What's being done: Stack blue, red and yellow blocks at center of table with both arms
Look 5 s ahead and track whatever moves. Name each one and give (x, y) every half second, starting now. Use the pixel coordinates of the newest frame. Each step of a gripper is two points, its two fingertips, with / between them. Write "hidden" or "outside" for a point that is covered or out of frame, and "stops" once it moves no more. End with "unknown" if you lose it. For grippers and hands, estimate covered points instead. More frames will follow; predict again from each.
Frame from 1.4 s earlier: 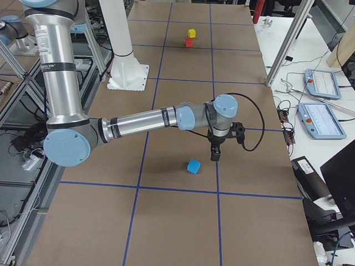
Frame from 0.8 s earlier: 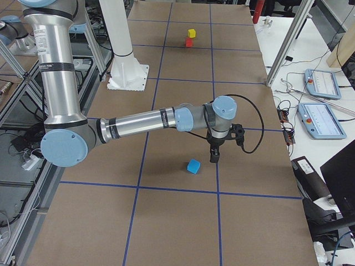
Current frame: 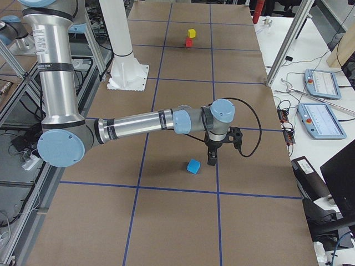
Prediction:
blue block: (194, 166) (194, 166) (194, 166) (194, 166) (194, 166) (194, 166) (194, 166) (194, 167) (194, 167) (199, 142) (205, 117)
robot's right gripper: (209, 146)/(210, 163) (209, 145)/(210, 163) (209, 145)/(210, 162) (207, 144)/(207, 161) (203, 145)/(202, 161) (200, 149)/(196, 163) (198, 155)/(193, 169) (198, 157)/(193, 170) (197, 159)/(192, 171) (201, 150)/(198, 158) (206, 113)/(203, 120)

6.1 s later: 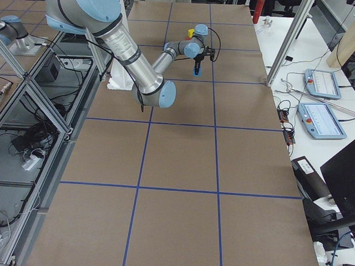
blue block: (197, 72) (197, 75) (198, 78) stops
robot's left gripper: outside outside outside outside outside outside outside (198, 12)/(199, 16) (194, 31)/(195, 36) (189, 35)/(191, 40) (187, 35)/(189, 41)
robot's right gripper: (197, 69)/(196, 74) (198, 72)/(198, 77) (198, 76)/(197, 80) (197, 76)/(197, 81) (197, 76)/(197, 81) (197, 77)/(196, 81) (197, 72)/(197, 81) (197, 73)/(196, 83) (195, 82)/(195, 92) stops

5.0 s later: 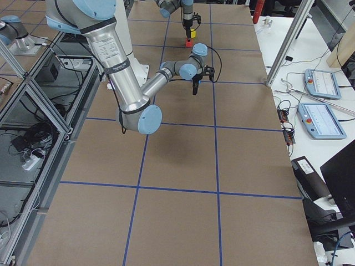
red block: (189, 43) (189, 43) (189, 43) (191, 43) (196, 44) hidden hidden hidden hidden hidden hidden
robot's left gripper: (187, 35)/(189, 41) (186, 37)/(187, 44) (185, 39)/(186, 44) (185, 40)/(186, 45) (191, 42)/(192, 45) (198, 49)/(198, 52) (200, 63)/(199, 67) (198, 68)/(197, 72) (197, 69)/(196, 73) stops
robot's right gripper: (195, 84)/(194, 94) (195, 84)/(194, 94) (195, 83)/(194, 94) (195, 83)/(194, 93) (195, 86)/(195, 97) (197, 100)/(198, 111) (199, 108)/(200, 119) stops

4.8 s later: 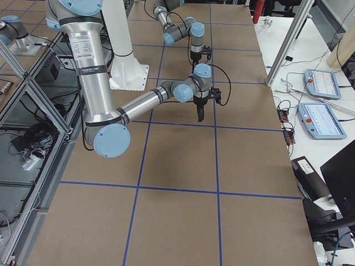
robot's left gripper: (195, 70)/(195, 75) (195, 70)/(194, 75) (195, 70)/(194, 75) (195, 70)/(194, 75) (195, 71)/(194, 75) (195, 71)/(194, 76) (195, 71)/(194, 76) (195, 68)/(194, 75) (198, 48)/(196, 55) (198, 28)/(195, 34) (196, 21)/(195, 26)

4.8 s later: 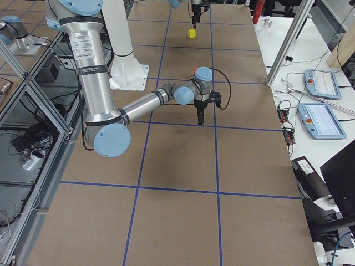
yellow block: (191, 33) (191, 33) (191, 33) (191, 33) (192, 34) (192, 40) (193, 49) (194, 59) (196, 63) (198, 65) (199, 66)
robot's left gripper: (197, 21)/(195, 27) (193, 22)/(195, 27) (192, 24)/(196, 29) (190, 27)/(194, 32) (189, 31)/(192, 35) (192, 33)/(194, 36) (194, 38)/(196, 41) (193, 55)/(193, 59) (196, 61)/(196, 66) (197, 63)/(197, 68) (198, 64)/(198, 69)

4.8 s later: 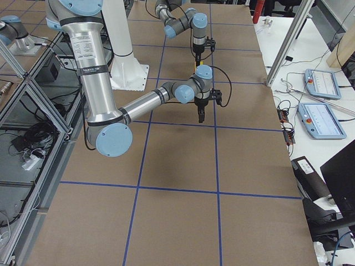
robot's left gripper: (198, 64)/(198, 69) (198, 62)/(198, 69) (196, 54)/(195, 62) (194, 28)/(192, 35) (200, 7)/(197, 12) outside/(200, 2) outside stops
robot's right gripper: (199, 110)/(201, 122) (199, 111)/(200, 122) (200, 111)/(201, 122) (206, 119)/(208, 133) (205, 142)/(207, 160) (205, 146)/(206, 164) (205, 144)/(207, 161) stops

